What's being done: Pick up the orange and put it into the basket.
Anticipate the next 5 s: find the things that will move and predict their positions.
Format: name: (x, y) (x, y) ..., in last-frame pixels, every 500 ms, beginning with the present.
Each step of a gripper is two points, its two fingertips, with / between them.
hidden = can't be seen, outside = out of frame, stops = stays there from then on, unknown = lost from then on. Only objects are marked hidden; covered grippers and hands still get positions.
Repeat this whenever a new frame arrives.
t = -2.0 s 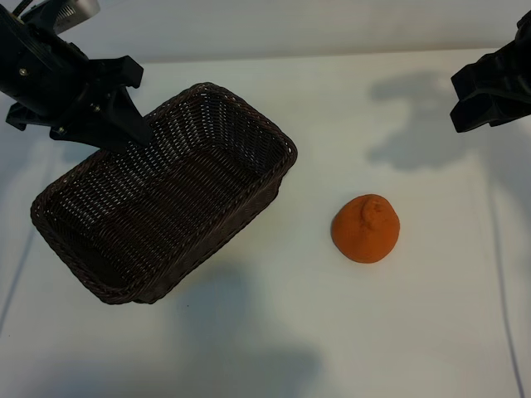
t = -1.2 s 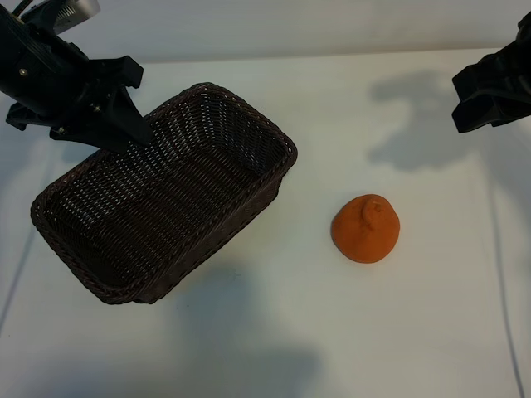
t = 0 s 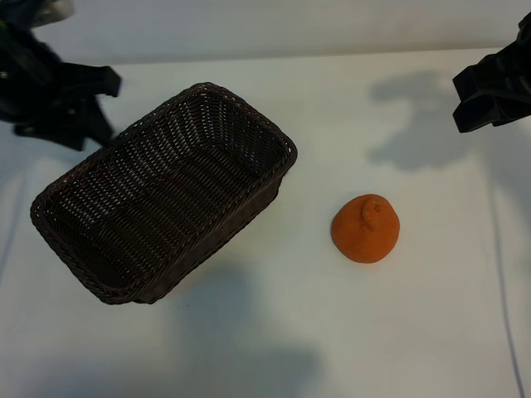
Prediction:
robot's left gripper: (85, 140)/(112, 136) outside/(28, 124) outside/(4, 129) outside/(7, 128) outside outside/(17, 188) outside/(19, 188) outside/(29, 192) (7, 227)/(48, 214) (15, 243)/(55, 228) (24, 236)/(62, 220)

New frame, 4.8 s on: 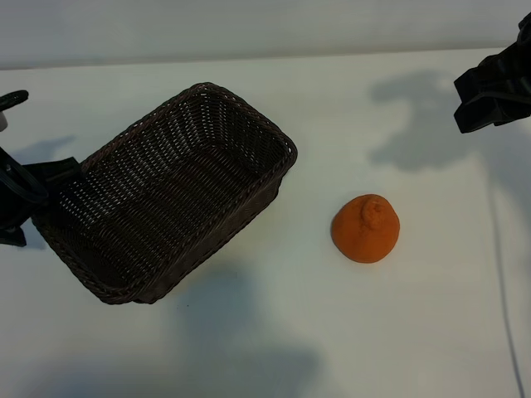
dark brown wicker basket: (164, 193) (164, 193) (164, 193) (168, 193) (177, 192) (186, 191) (188, 165) (193, 154) (205, 163) (212, 167) (219, 170)
robot's left gripper: (20, 238)/(58, 222) (31, 253)/(68, 236) (50, 257)/(84, 238) (78, 256)/(103, 242) (87, 252)/(97, 246) (78, 214)/(89, 210) (71, 170)/(82, 167) (83, 147)/(94, 145) (105, 157)/(114, 154) (121, 154)/(130, 151) (123, 155)/(132, 153)

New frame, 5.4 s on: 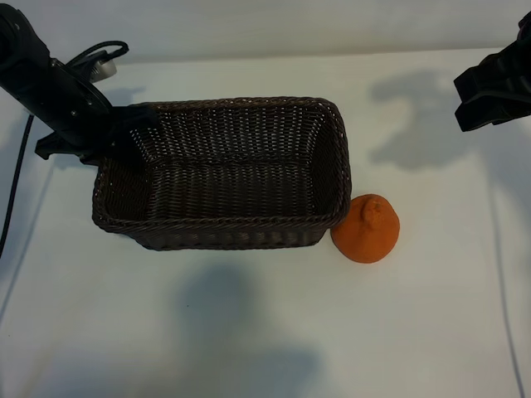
robot's left gripper: (132, 170)/(141, 168) (132, 169)/(141, 166) (136, 176)/(144, 174) (136, 176)/(145, 174) (129, 183)/(152, 177) (123, 196)/(156, 186) (92, 190)/(129, 183) (66, 155)/(106, 149) (68, 128)/(108, 123) (63, 111)/(103, 108) (76, 147)/(114, 142)

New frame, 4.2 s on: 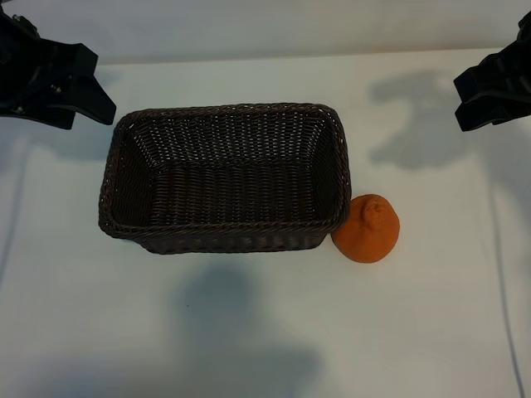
robot's left gripper: (72, 119)/(111, 114) (62, 115)/(102, 111) (89, 148)/(126, 143) (89, 148)/(126, 143) (90, 146)/(125, 144) (90, 146)/(125, 144) (91, 145)/(126, 143) (94, 143)/(129, 142) stops
robot's right gripper: (464, 121)/(490, 115) (464, 121)/(490, 115) (464, 121)/(490, 115) (464, 121)/(490, 116) (471, 120)/(497, 113) (452, 161)/(484, 153) (417, 177)/(446, 172) (395, 204)/(422, 197) (379, 202)/(406, 192) (379, 201)/(405, 190) (378, 217)/(404, 207)

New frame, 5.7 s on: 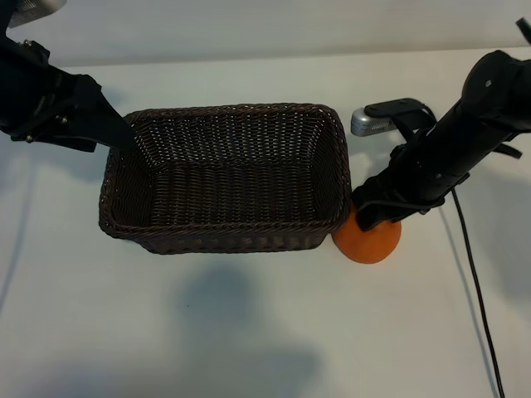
orange: (367, 230) (368, 226) (409, 219) (431, 170) (428, 141) (410, 121) (336, 132) (271, 144) (247, 163) (243, 168) (252, 190)
robot's right gripper: (364, 226)/(389, 219) (375, 226)/(380, 224) (420, 212)/(426, 210) (437, 166)/(443, 164) (438, 131)/(444, 129) (433, 110)/(439, 108) (371, 131)/(377, 129) (260, 135)/(265, 132) (247, 159)/(251, 155) (244, 166)/(248, 163) (249, 186)/(253, 182)

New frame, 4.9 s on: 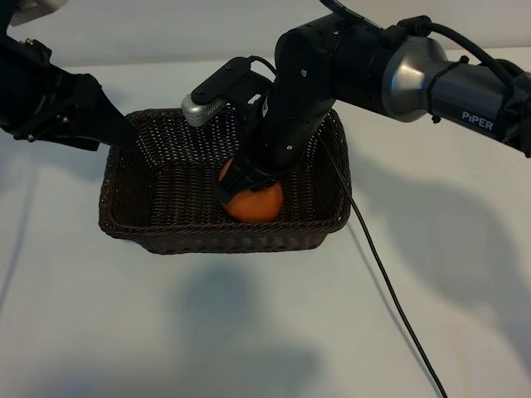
orange: (251, 189) (256, 194) (259, 200) stops
robot's right gripper: (249, 186)/(253, 183) (242, 194)/(261, 177) (246, 202)/(273, 178) (240, 170)/(267, 146) (247, 147)/(273, 123) (288, 127)/(316, 104) (403, 108)/(436, 91) (453, 95)/(485, 84) (461, 100)/(492, 89) (456, 100)/(486, 91) (453, 100)/(484, 91)

